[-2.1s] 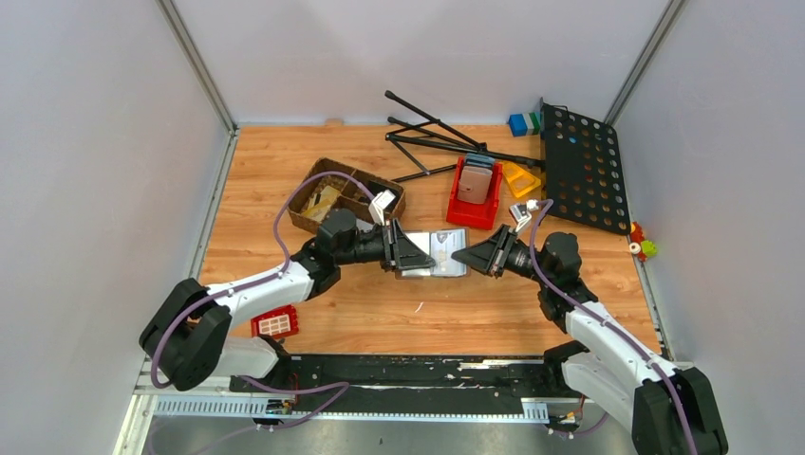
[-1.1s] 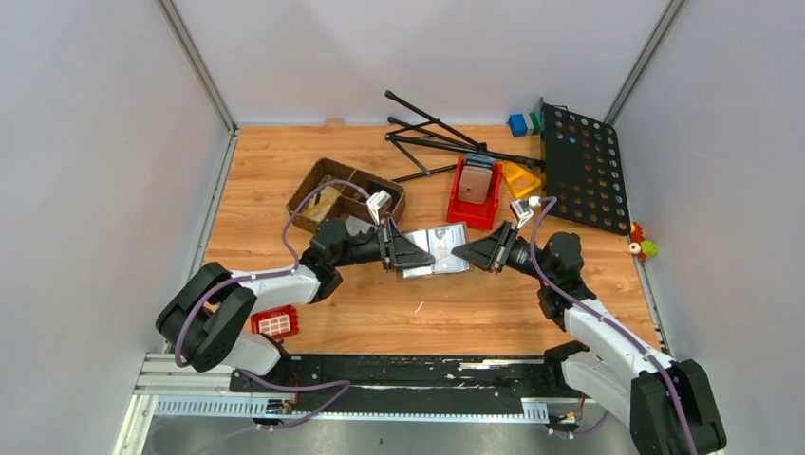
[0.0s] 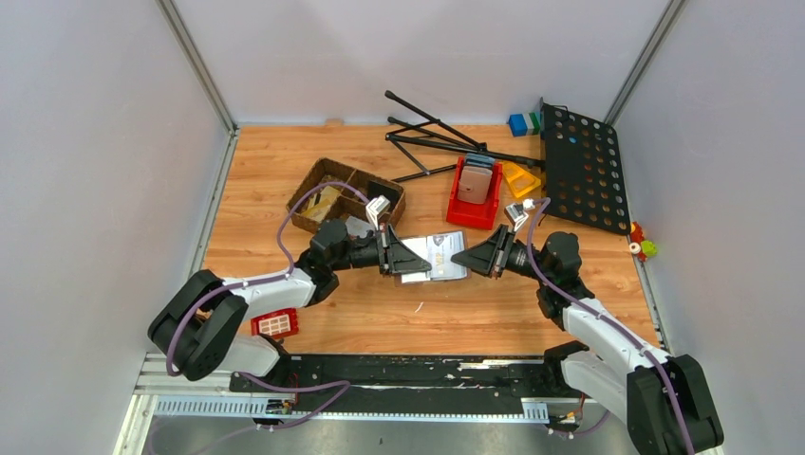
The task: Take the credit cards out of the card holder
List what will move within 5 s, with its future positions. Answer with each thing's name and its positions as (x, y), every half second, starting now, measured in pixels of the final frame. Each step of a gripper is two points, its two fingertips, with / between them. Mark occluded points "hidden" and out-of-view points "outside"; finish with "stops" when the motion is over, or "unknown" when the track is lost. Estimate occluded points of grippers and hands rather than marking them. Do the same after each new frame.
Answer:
brown card holder with clear sleeves: (431, 258) (431, 258) (434, 256) (438, 253) (443, 250) (457, 249) (465, 253) (466, 256) (464, 256) (457, 247) (452, 243)
first white credit card: (443, 256) (439, 256) (435, 255) (431, 252) (425, 250) (394, 237) (365, 224) stops
robot's left gripper: (430, 264)/(430, 264) (428, 265)/(428, 265) (429, 269)/(431, 268) (433, 265)/(433, 265) (421, 262)/(421, 262) (388, 248)/(388, 248) (362, 228)/(362, 228) (357, 231)/(358, 230) (345, 217)/(353, 213) (335, 227)/(363, 225) (367, 243)/(385, 246)
robot's right gripper: (452, 256)/(452, 257) (452, 256)/(452, 257) (452, 257)/(452, 258) (453, 253)/(452, 254) (464, 250)/(464, 251) (477, 248)/(479, 249) (483, 256)/(485, 256) (483, 256)/(485, 256) (480, 256)/(482, 256) (474, 248)/(476, 248) (473, 242)/(474, 243)

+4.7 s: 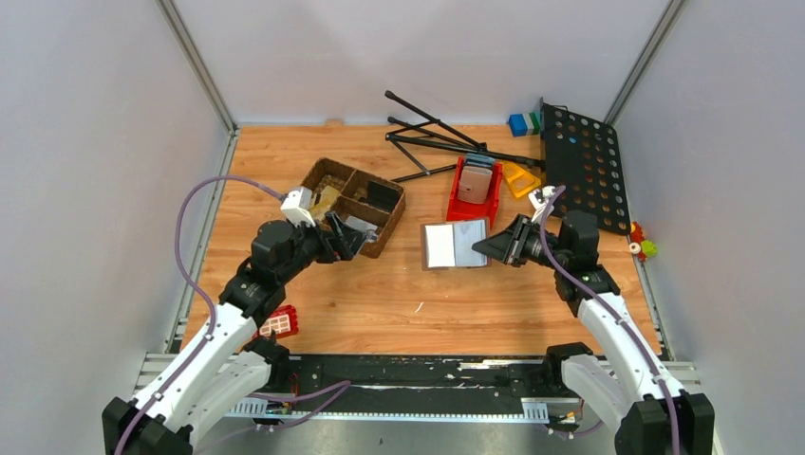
brown card holder with clear sleeves: (455, 244) (451, 243) (446, 244) (442, 249) (438, 255) (438, 257) (439, 258) (446, 260) (453, 266) (461, 268) (465, 271)
robot's left gripper: (341, 234)/(366, 233) (385, 249)/(401, 254) (409, 256)/(424, 260) (435, 251)/(437, 252) (436, 251)/(436, 251) (435, 253)/(435, 253) (438, 253)/(438, 253) (447, 259)/(447, 259) (449, 262)/(451, 263) (450, 266)/(459, 270) (455, 272)/(473, 282)
robot's right gripper: (474, 245)/(476, 245) (472, 243)/(473, 244) (467, 244)/(468, 245) (462, 251)/(463, 251) (459, 258)/(463, 257) (464, 264)/(466, 264) (464, 265)/(466, 264) (459, 266)/(463, 266) (458, 265)/(460, 265) (460, 269)/(462, 269) (461, 271)/(464, 272)

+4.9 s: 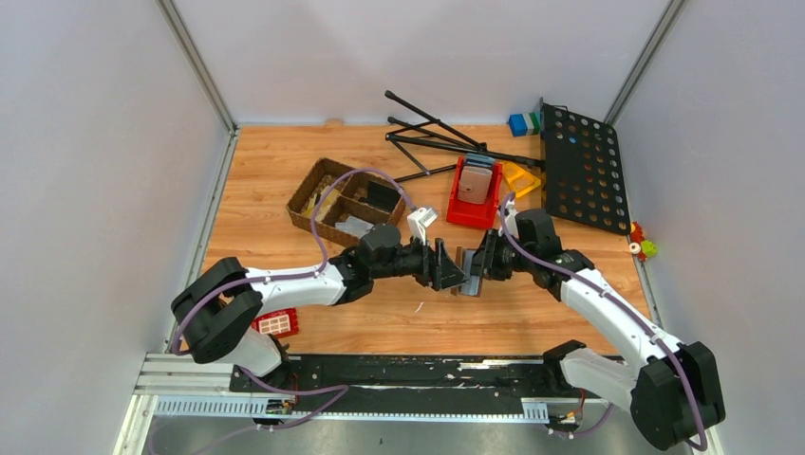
brown card holder with clear sleeves: (467, 271) (459, 271) (452, 271) (447, 271) (444, 270) (442, 269) (439, 268) (435, 262) (431, 253) stops
second white credit card: (472, 273) (469, 274) (466, 274) (461, 274) (459, 272) (456, 271) (453, 270) (449, 263) (446, 252) stops
robot's left gripper: (456, 272)/(470, 279) (439, 273)/(462, 282) (403, 268)/(427, 269) (400, 263)/(423, 266) (411, 270)/(435, 277) (416, 269)/(440, 273) (425, 271)/(425, 272) (420, 267)/(420, 267) (418, 260)/(418, 260) stops
robot's right gripper: (461, 270)/(464, 271) (461, 270)/(464, 272) (461, 273)/(464, 274) (455, 271)/(457, 272) (454, 269)/(457, 270) (453, 269)/(456, 270) (447, 269)/(450, 270) (441, 269)/(450, 272) (441, 270)/(450, 273) (445, 265)/(451, 267) (446, 262)/(451, 263)

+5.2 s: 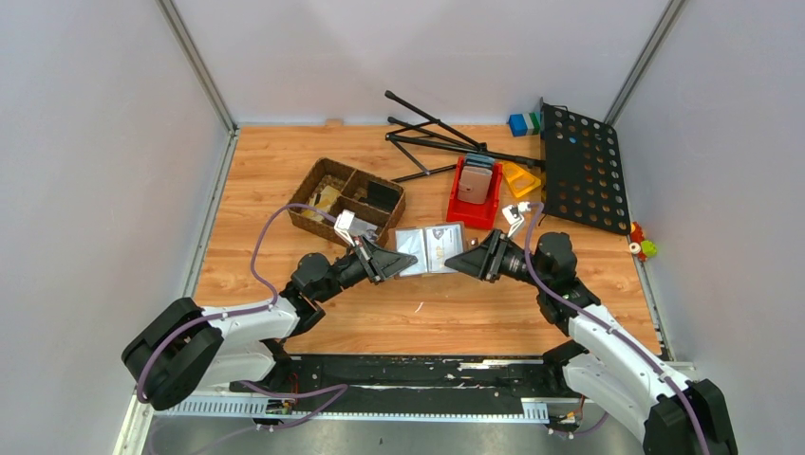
robot's left gripper: (415, 257)/(415, 257) (418, 258)/(418, 258) (415, 259)/(417, 258) (391, 248)/(406, 250) (436, 264)/(449, 268) (426, 258)/(433, 258) (429, 258)/(432, 258) (438, 264)/(439, 264) stops

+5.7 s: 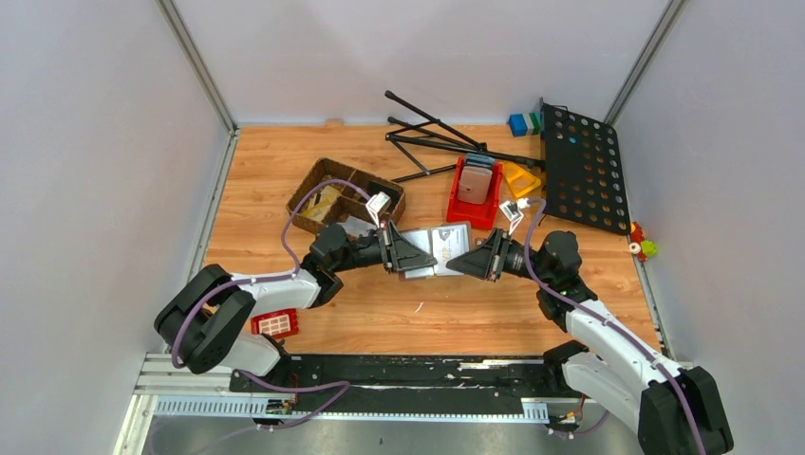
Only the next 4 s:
second white credit card: (450, 249) (453, 257) (450, 258) (448, 258) (448, 257) (447, 256) (444, 256) (435, 255) (430, 251)

